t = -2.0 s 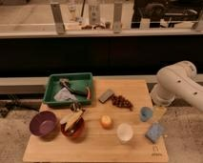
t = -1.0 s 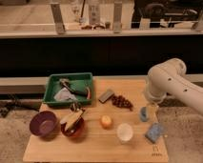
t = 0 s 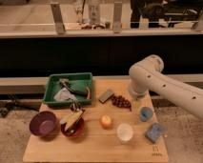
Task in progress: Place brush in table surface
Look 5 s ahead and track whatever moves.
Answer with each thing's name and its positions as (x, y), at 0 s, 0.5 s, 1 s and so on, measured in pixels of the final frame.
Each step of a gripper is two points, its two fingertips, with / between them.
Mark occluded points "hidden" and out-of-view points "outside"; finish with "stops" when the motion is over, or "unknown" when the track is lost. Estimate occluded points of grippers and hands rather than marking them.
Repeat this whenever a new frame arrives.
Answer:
robot's right gripper: (135, 110)/(128, 89) (127, 107)/(120, 87) (121, 105)/(113, 85) (115, 104)/(107, 85) (110, 103)/(102, 84) (108, 103)/(100, 84) (105, 101)/(97, 84) (102, 99)/(93, 82) (100, 99)/(91, 82) (98, 98)/(89, 83) (96, 98)/(86, 83)

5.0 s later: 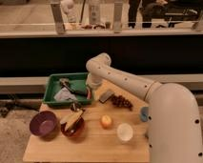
robot's right gripper: (96, 98)/(86, 83) (94, 98)/(83, 84) (92, 99)/(81, 84) (91, 99)/(80, 85) (90, 99)/(79, 86) (89, 99)/(78, 86) (89, 99)/(78, 86) (89, 99)/(78, 86) (90, 97)/(79, 83) (85, 89)/(74, 74) (81, 85)/(74, 70)

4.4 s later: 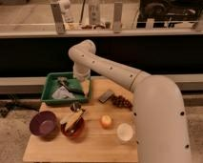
robot's right gripper: (86, 91)/(75, 76) (82, 85)/(74, 70) (77, 87)/(73, 71) (77, 87)/(73, 71) (77, 87)/(74, 71) (78, 89)/(73, 73) (78, 90)/(73, 75) (78, 91)/(73, 76) (78, 92)/(73, 77) (79, 93)/(74, 79) (79, 92)/(75, 83)

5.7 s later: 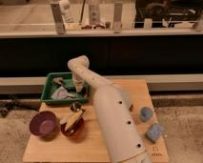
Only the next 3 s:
black-handled dish brush: (68, 86) (66, 86) (66, 85) (67, 84) (69, 82) (73, 80) (75, 78)
robot's right gripper: (78, 90)/(77, 86) (77, 87)/(77, 86) (77, 83)/(76, 82) (76, 81)/(76, 80) (77, 78)/(77, 77) (77, 77)/(77, 76) (75, 75)/(75, 74)

